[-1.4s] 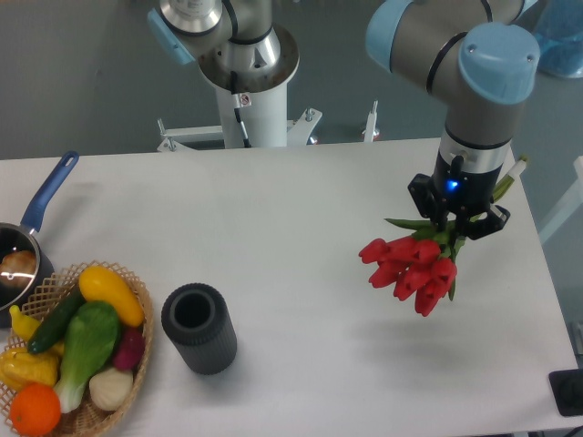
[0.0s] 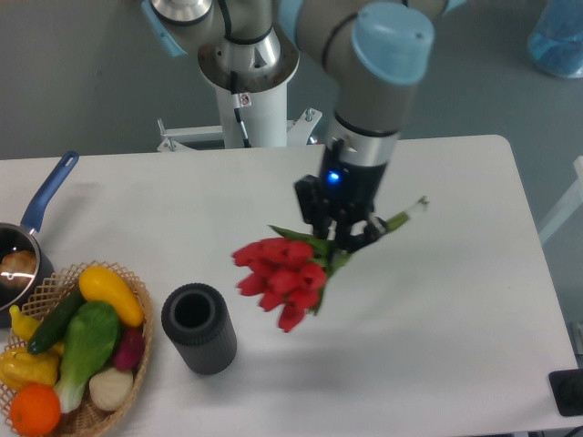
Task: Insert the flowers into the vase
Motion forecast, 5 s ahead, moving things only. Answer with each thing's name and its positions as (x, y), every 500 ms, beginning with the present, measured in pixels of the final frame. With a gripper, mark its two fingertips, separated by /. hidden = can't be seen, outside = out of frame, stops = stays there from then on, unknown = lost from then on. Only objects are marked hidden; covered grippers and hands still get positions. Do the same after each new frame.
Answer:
red tulip bouquet: (301, 266) (206, 259) (171, 211) (188, 175) (177, 176) (153, 202) (140, 221) (133, 231) (131, 246) (136, 260) (144, 271)
gripper: (327, 255)/(327, 255) (232, 249)/(232, 249) (200, 219)/(200, 219) (212, 192)/(212, 192) (201, 201)/(201, 201) (178, 230)/(178, 230) (167, 248)/(167, 248) (160, 251)/(160, 251) (159, 268)/(159, 268) (162, 279)/(162, 279) (168, 288)/(168, 288)

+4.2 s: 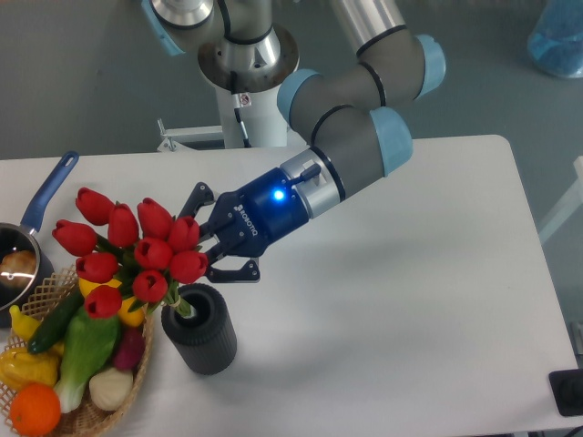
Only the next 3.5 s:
red tulip bouquet: (132, 254) (140, 265) (146, 274) (151, 282) (170, 292) (179, 296) stops
gripper: (160, 276)/(160, 276) (166, 285)/(166, 285) (171, 290)/(171, 290) (180, 301)/(175, 292) (207, 319)/(176, 267) (238, 312)/(203, 263) (283, 296)/(241, 254) (392, 277)/(339, 247)

